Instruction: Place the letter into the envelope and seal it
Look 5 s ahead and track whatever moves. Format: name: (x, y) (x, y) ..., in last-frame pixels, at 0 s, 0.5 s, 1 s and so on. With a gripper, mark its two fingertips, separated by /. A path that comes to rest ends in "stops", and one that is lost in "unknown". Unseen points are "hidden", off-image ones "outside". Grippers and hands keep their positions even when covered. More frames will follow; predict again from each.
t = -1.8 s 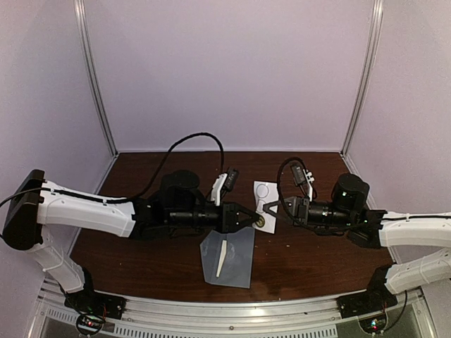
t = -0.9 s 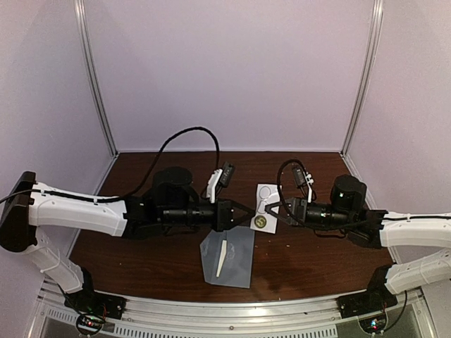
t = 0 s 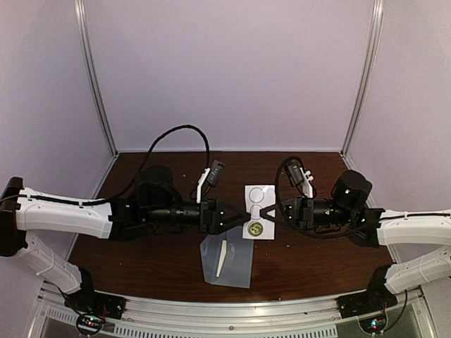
white sticker backing sheet: (259, 212) (257, 213) (254, 212) (233, 207) (226, 207) (226, 209) (225, 209) (226, 208) (227, 207) (223, 206) (206, 202)
round gold seal sticker: (255, 229) (254, 230) (252, 228) (235, 221) (228, 220) (228, 222) (227, 223) hidden hidden hidden (235, 217)
robot's left gripper: (243, 213)/(249, 216) (249, 218)/(251, 219) (249, 217)/(249, 217) (227, 211)/(227, 211) (223, 211)/(224, 211) (225, 212)/(225, 212) (225, 213)/(225, 213) (225, 213)/(225, 213) (226, 213)/(226, 213) (224, 212)/(225, 212) (209, 204)/(209, 204)
robot's right gripper: (260, 213)/(260, 213) (258, 215)/(258, 215) (257, 209)/(257, 207) (251, 207)/(259, 208) (232, 218)/(240, 220) (225, 220)/(231, 221) (224, 220)/(229, 222) (224, 223)/(229, 224) (225, 222)/(226, 222) (226, 220)/(226, 220) (239, 218)/(239, 218)

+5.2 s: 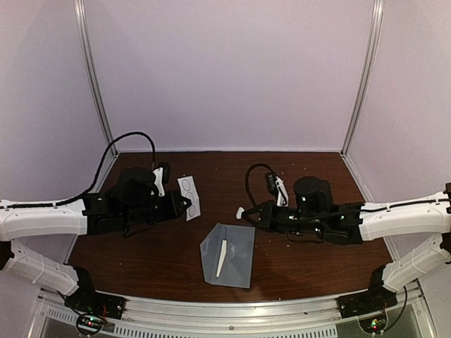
white sticker backing sheet: (190, 198) (157, 223) (161, 232) (161, 232) hidden (161, 232) stops
round gold seal sticker: (240, 213) (245, 213) (249, 211) (252, 210) (252, 210) (252, 209) (253, 209) (253, 209) (254, 212) (255, 231) (249, 243)
robot's left gripper: (189, 202)/(190, 202) (155, 227)/(157, 226) (129, 217)/(146, 212) (165, 238)/(175, 237) (186, 248)/(192, 248) (199, 247)/(202, 247) (194, 247)/(196, 247) (203, 248)/(204, 248) (219, 246)/(221, 247) (231, 251)/(232, 251) (229, 255)/(230, 255)
robot's right gripper: (243, 214)/(243, 214) (247, 215)/(247, 215) (253, 212)/(253, 212) (255, 212)/(255, 212) (255, 212)/(255, 212) (255, 212)/(255, 212) (256, 210)/(256, 210) (256, 211)/(256, 211) (257, 213)/(257, 213) (257, 232)/(257, 232) (250, 243)/(250, 243)

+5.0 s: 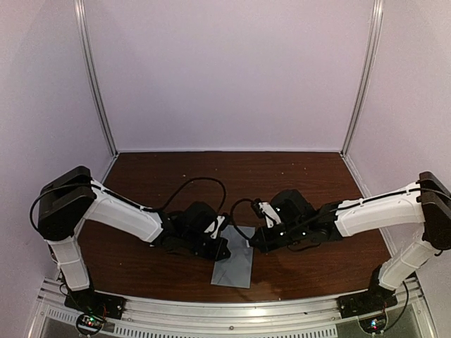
round gold seal sticker: (248, 244) (242, 252) (239, 256) stops
robot's right gripper: (250, 244)/(250, 244) (243, 251)/(243, 251) (241, 256)/(241, 256) (239, 258)/(239, 258) (236, 260)/(237, 260) (231, 253)/(238, 251) (235, 249)/(235, 249) (237, 251)/(237, 251) (234, 256)/(234, 256) (233, 260)/(233, 260) (236, 256)/(236, 256)

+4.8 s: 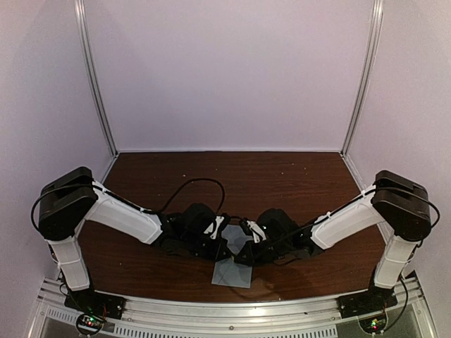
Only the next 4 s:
robot's left gripper: (230, 256)/(230, 256) (230, 256)/(230, 256) (230, 256)/(230, 256) (230, 256)/(230, 256) (223, 243)/(229, 244) (190, 194)/(211, 195) (108, 190)/(128, 183) (83, 190)/(106, 185) (86, 190)/(110, 186)
robot's right gripper: (236, 260)/(236, 260) (233, 254)/(233, 254) (235, 254)/(235, 254) (238, 254)/(238, 254) (244, 250)/(248, 250) (240, 213)/(261, 211) (294, 187)/(315, 193) (341, 175)/(363, 182) (349, 182)/(373, 188)

